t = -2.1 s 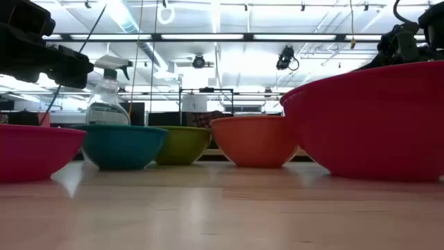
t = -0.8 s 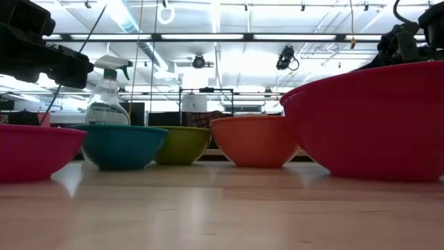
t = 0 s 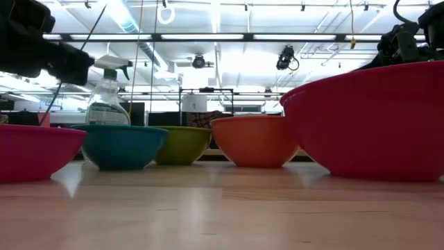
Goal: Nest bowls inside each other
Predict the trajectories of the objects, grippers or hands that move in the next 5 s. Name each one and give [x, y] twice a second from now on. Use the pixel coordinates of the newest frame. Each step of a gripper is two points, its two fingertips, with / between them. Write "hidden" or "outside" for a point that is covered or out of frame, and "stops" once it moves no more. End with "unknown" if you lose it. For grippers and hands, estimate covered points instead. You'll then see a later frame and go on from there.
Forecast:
large red bowl: [390, 121] [390, 121] [390, 121] [390, 121] [395, 121] [402, 120] [410, 120] [411, 119] [409, 119] stops
orange bowl: [258, 141] [258, 141] [258, 141] [258, 141] [261, 141] [266, 142] [263, 94] [359, 54] hidden hidden hidden
robot's left gripper: [91, 59]/[67, 49] [101, 22]/[82, 5] [120, 41]/[118, 27] [131, 50]/[133, 39] [145, 55]/[148, 47] [146, 55]/[149, 48] stops
robot's right gripper: [338, 80]/[337, 85] [336, 67]/[336, 72] [329, 50]/[331, 54] [293, 93]/[296, 95] [280, 119]/[285, 120] [285, 141]/[287, 141] [275, 109]/[275, 109] [309, 67]/[309, 69] [356, 102]/[354, 103] [355, 123]/[353, 126] [295, 76]/[296, 83]

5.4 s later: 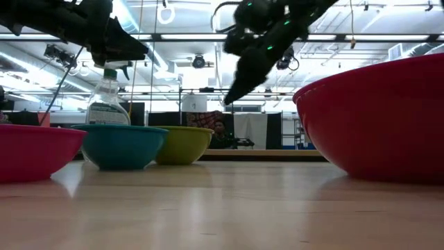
lime green bowl: [175, 145] [176, 144] [177, 144] [188, 145] [225, 121] [236, 129] [251, 135] [266, 141] [266, 144] stops
robot's right gripper: [226, 101]/[225, 103] [204, 124]/[212, 126] [202, 133]/[205, 133] [205, 132]/[206, 132] [222, 83]/[222, 83] [234, 83]/[234, 83] [259, 136]/[260, 137] [256, 160]/[257, 160] [264, 116]/[265, 117] [273, 132]/[277, 134] [276, 144]/[278, 144]

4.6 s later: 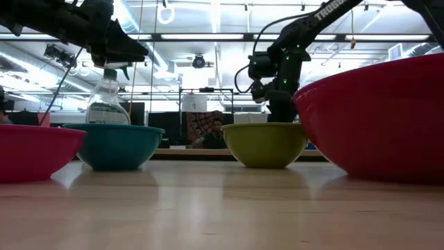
lime green bowl: [266, 145] [266, 146] [260, 99] [339, 57] [397, 74] hidden hidden hidden hidden hidden hidden
teal bowl: [114, 147] [114, 147] [114, 147] [114, 147] [114, 147] [114, 147] [114, 147] [114, 147] [114, 147] [134, 135] [233, 70]
robot's left gripper: [145, 59]/[148, 53] [145, 58]/[148, 52] [145, 58]/[148, 52] [144, 60]/[148, 54] [144, 60]/[148, 54] [144, 60]/[148, 54] [149, 76]/[148, 66] [140, 101]/[139, 91] [136, 135]/[135, 141] [129, 146]/[129, 146] [233, 65]/[233, 65]
robot's right gripper: [275, 136]/[278, 138] [275, 141]/[276, 141] [266, 100]/[266, 100] [324, 57]/[324, 59] [368, 111]/[367, 111] [369, 124]/[368, 127] [326, 81]/[326, 85] [285, 62]/[289, 64] [279, 51]/[281, 54] [279, 49]/[281, 52] [305, 30]/[305, 34]

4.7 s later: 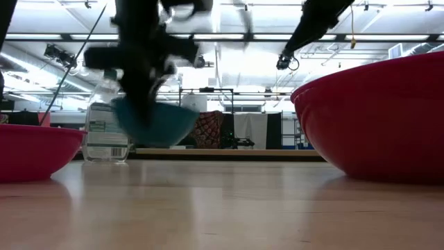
teal bowl: [155, 122] [285, 35] [355, 50] [406, 68] hidden hidden hidden hidden hidden hidden hidden
small pink bowl: [19, 153] [19, 153] [19, 153] [19, 153] [19, 153] [19, 153] [19, 153] [73, 141] [141, 127] hidden hidden
robot's left gripper: [149, 124]/[149, 124] [271, 45]/[271, 45] [335, 69]/[334, 69] [372, 87]/[371, 87] [377, 82]/[367, 87] [330, 30]/[316, 25] [166, 64]/[149, 52] [78, 144]/[58, 144] [124, 133]/[123, 133] [269, 45]/[269, 45] [351, 83]/[352, 83]
robot's right gripper: [287, 50]/[287, 53] [314, 13]/[316, 19] outside/[320, 1] outside/[318, 1] outside outside [298, 23]/[299, 30] [278, 31]/[279, 37] [290, 49]/[289, 53] [311, 51]/[313, 52] [321, 34]/[325, 36]

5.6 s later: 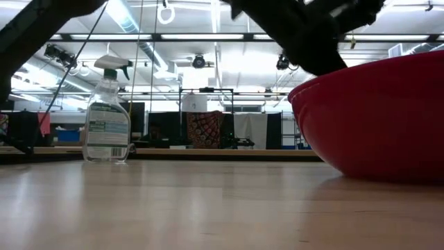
robot's left gripper: [352, 84]/[356, 86] [287, 52]/[287, 51] [187, 42]/[186, 37] [140, 68]/[138, 64] [124, 70]/[120, 65] [109, 64]/[101, 58] [115, 68]/[111, 62] stops
robot's right gripper: [324, 34]/[326, 37] [337, 45]/[340, 49] [351, 29]/[348, 39] [356, 43]/[353, 54] [347, 41]/[343, 52] stops

